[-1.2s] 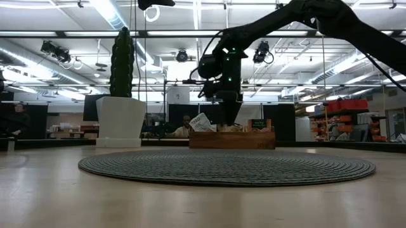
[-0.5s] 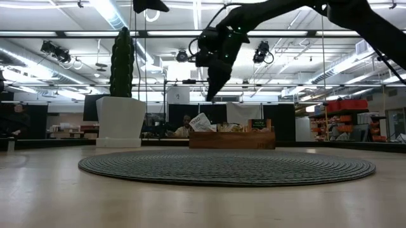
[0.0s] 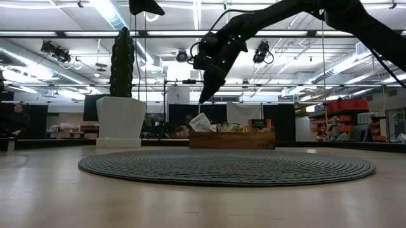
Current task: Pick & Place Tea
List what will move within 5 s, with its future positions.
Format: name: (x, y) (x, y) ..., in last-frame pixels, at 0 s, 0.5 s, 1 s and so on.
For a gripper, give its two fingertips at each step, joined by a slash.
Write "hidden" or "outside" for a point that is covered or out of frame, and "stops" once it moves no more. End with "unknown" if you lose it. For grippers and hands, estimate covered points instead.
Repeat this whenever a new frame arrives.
robot's left gripper: (164, 15)/outside (156, 15)/outside outside outside outside outside (101, 14)/(96, 5) (106, 45)/(101, 38) (105, 62)/(101, 56) (105, 58)/(101, 52) (105, 57)/(101, 51)
robot's right gripper: (200, 99)/(200, 101) (221, 58)/(221, 59) (255, 36)/(255, 37) (258, 31)/(258, 31) (258, 31)/(258, 32) (260, 40)/(260, 41) (258, 46)/(258, 47) (258, 50)/(258, 50) (266, 46)/(266, 46) outside outside

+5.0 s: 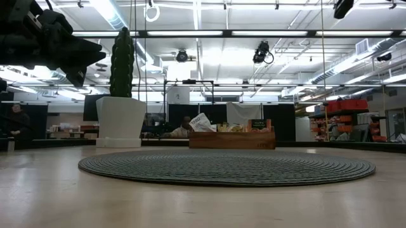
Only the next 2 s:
robot's right gripper: outside outside outside (326, 9)/(326, 9) (318, 49)/(318, 49)

